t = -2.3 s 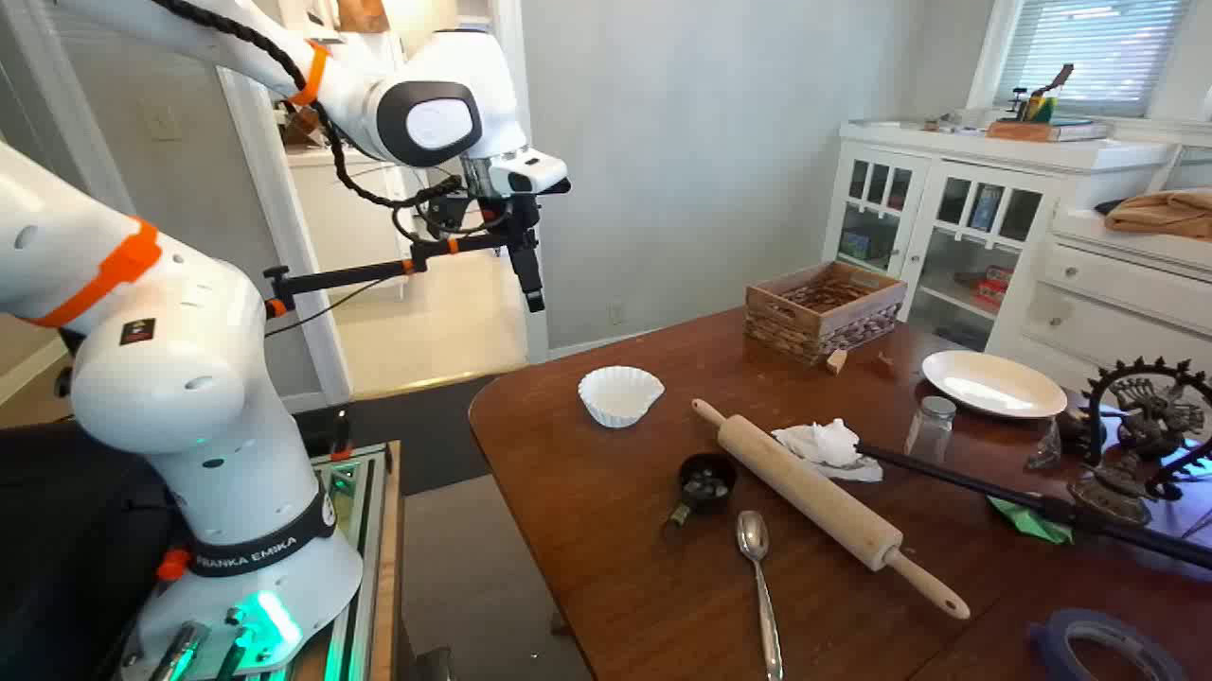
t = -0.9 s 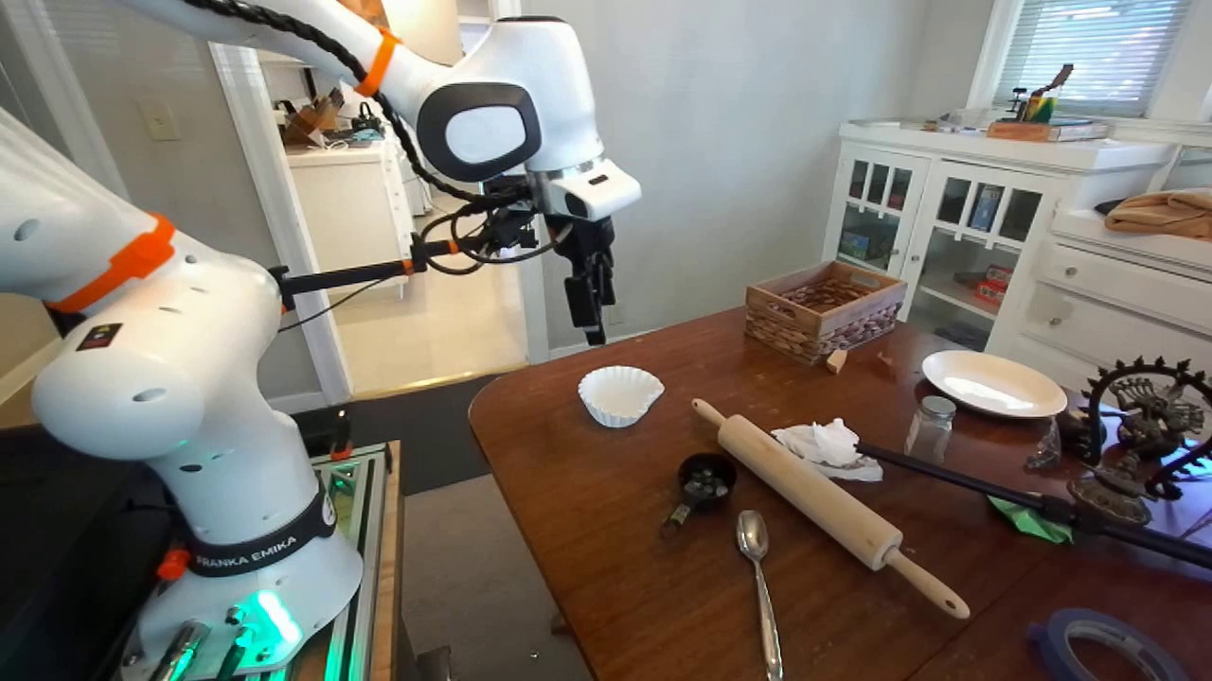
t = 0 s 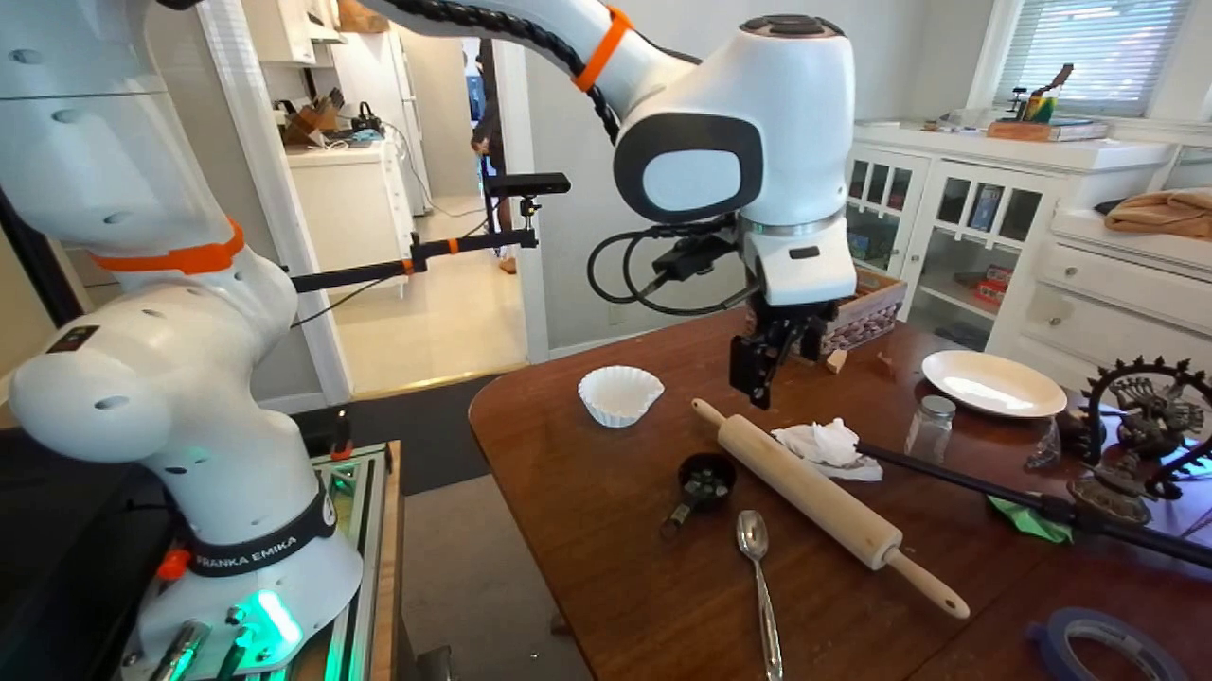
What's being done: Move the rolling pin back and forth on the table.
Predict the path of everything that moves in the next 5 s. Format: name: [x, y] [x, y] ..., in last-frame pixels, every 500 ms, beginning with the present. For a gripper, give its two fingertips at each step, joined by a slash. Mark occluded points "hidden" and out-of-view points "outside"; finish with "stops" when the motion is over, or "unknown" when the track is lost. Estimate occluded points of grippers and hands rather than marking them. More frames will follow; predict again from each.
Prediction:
wooden rolling pin: [814, 496] [814, 496] [814, 496] [814, 496] [814, 496] [814, 496] [814, 496] [813, 496] [797, 506] [774, 519] [752, 535]
black measuring cup: [703, 486] [703, 486] [703, 486] [703, 486] [703, 486] [703, 486] [703, 486] [703, 486] [698, 488] [676, 504] [651, 518]
metal spoon: [761, 588] [761, 588] [761, 588] [761, 588] [761, 588] [761, 588] [761, 588] [761, 588] [761, 588] [752, 592] [733, 596]
gripper: [763, 407]/[809, 363] [782, 424]/[830, 381] [827, 467]/[879, 425] [888, 521]/[935, 475] [909, 571]/[952, 527] [910, 598]/[937, 569] [925, 608]/[942, 590] [931, 604]/[942, 591] [917, 617]/[929, 604] [896, 636]/[908, 622] [872, 661]/[885, 646]

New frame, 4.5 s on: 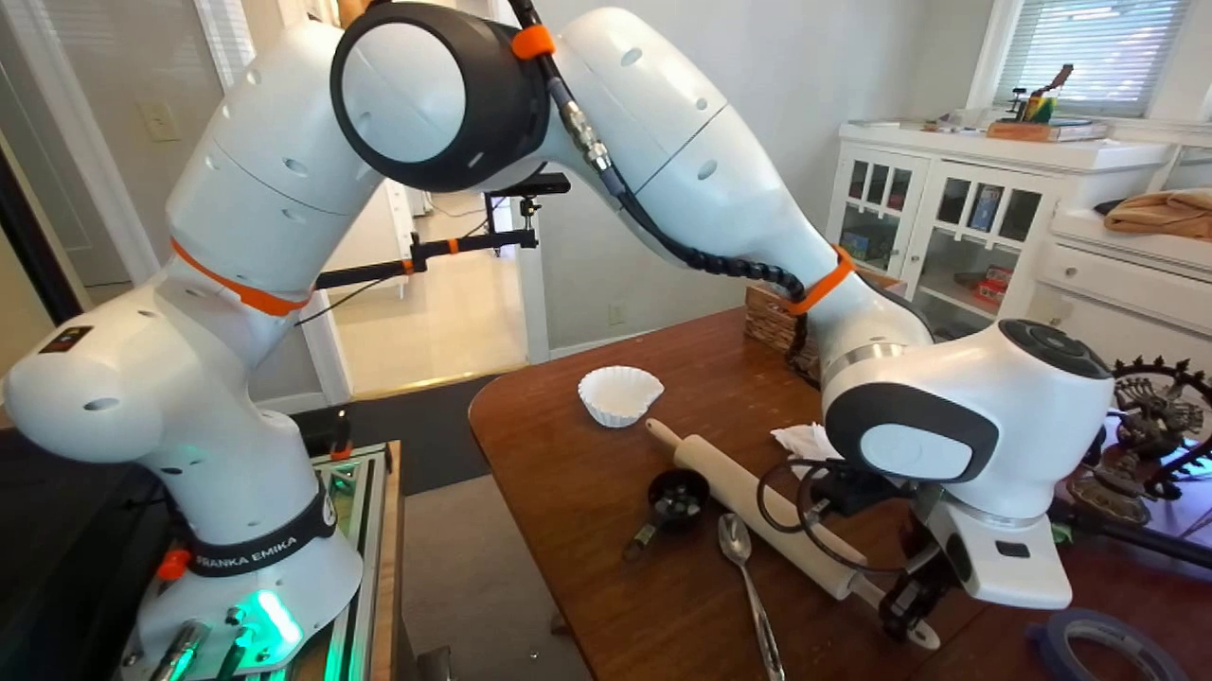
wooden rolling pin: [773, 520] [750, 536] [725, 549] [702, 556] [695, 560] [747, 539] [798, 519] [845, 498] [822, 499] [836, 498] [852, 491]
black measuring cup: [674, 505] [650, 519] [621, 535] [600, 547] stops
metal spoon: [752, 592] [732, 596] [716, 603] [697, 609] stops
gripper: [895, 638]/[906, 624] [870, 663]/[883, 648] outside/[852, 676] outside outside [835, 665]/[851, 652] [889, 639]/[907, 630] [941, 616]/[959, 608] [929, 613]/[943, 603] [947, 615]/[961, 605] [962, 603]/[977, 593]

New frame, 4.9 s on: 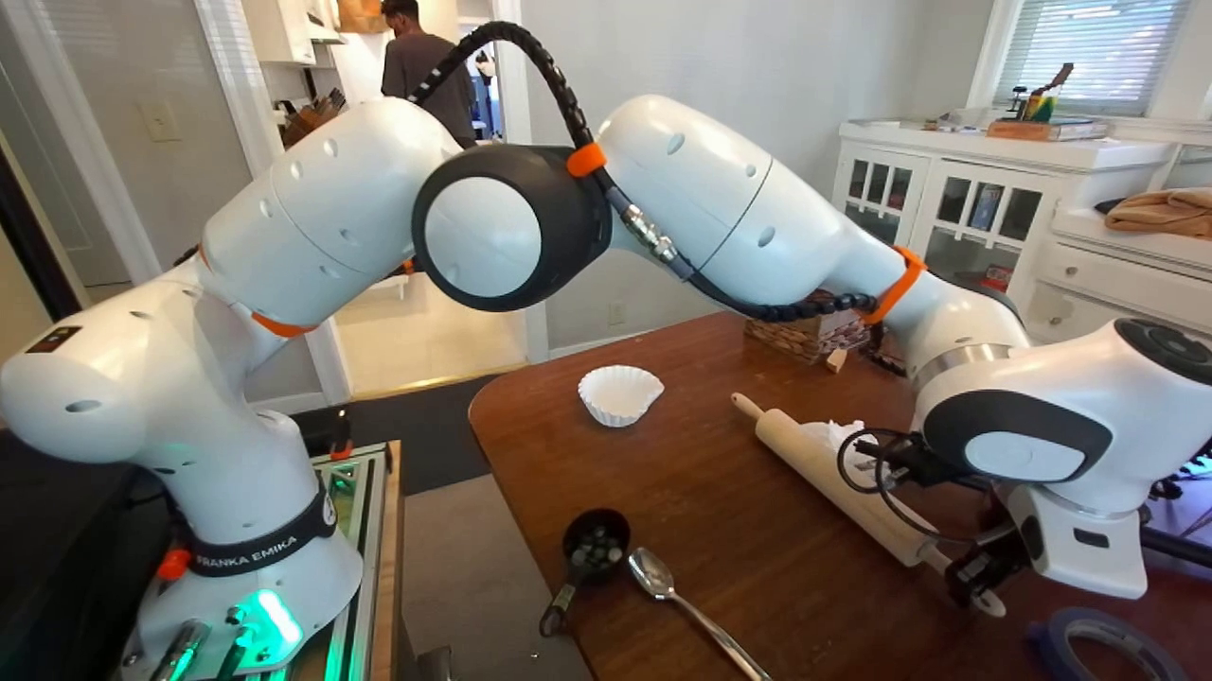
wooden rolling pin: [850, 492] [865, 485] [857, 492] [820, 512] [776, 536] [756, 545] [750, 544] [795, 526] [840, 508] [856, 502] [837, 513]
gripper: [959, 605]/[974, 595] [968, 596]/[983, 586] [969, 603]/[984, 592] [935, 632]/[949, 618] [889, 669]/[903, 654] outside/[863, 676] [854, 677]/[870, 661] [896, 639]/[911, 626] [953, 629]/[969, 618] [965, 627]/[981, 615] [958, 636]/[972, 622]

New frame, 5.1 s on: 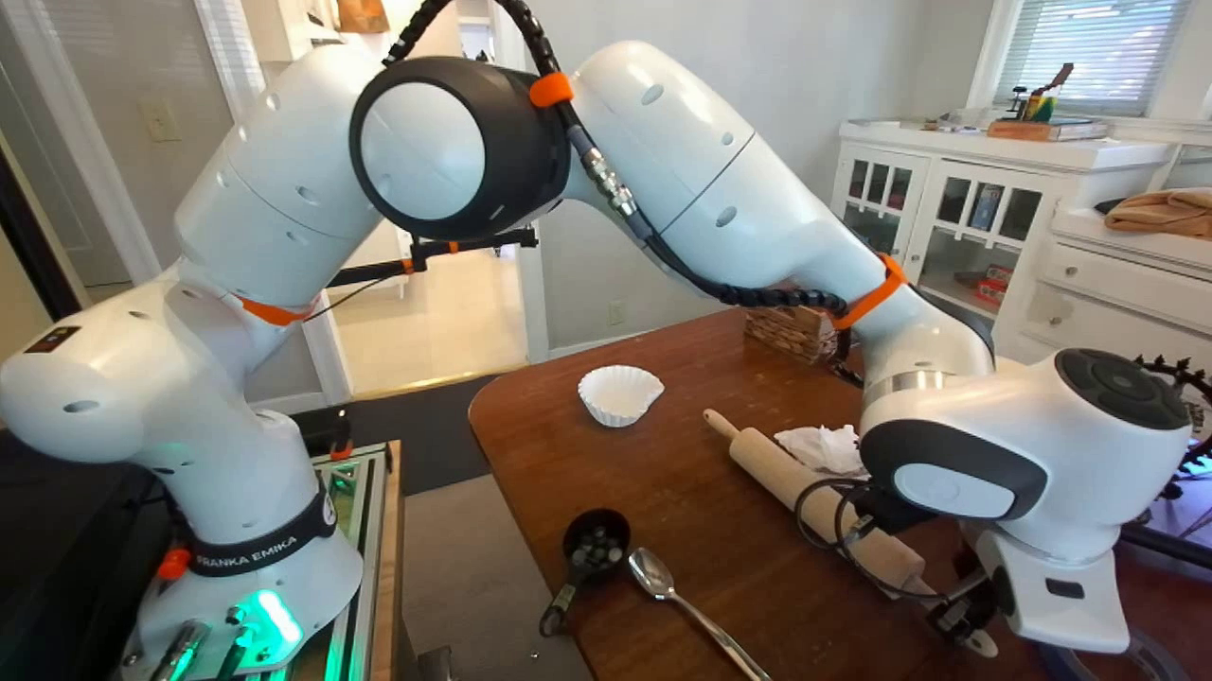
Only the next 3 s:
wooden rolling pin: [831, 516] [793, 537] [767, 546] [757, 549] [749, 553] [742, 557] [740, 558]
gripper: [949, 643]/[964, 629] [905, 679]/[920, 664] outside/[883, 677] outside/[876, 679] outside/[876, 679] outside/[898, 644] [856, 563]/[898, 499]

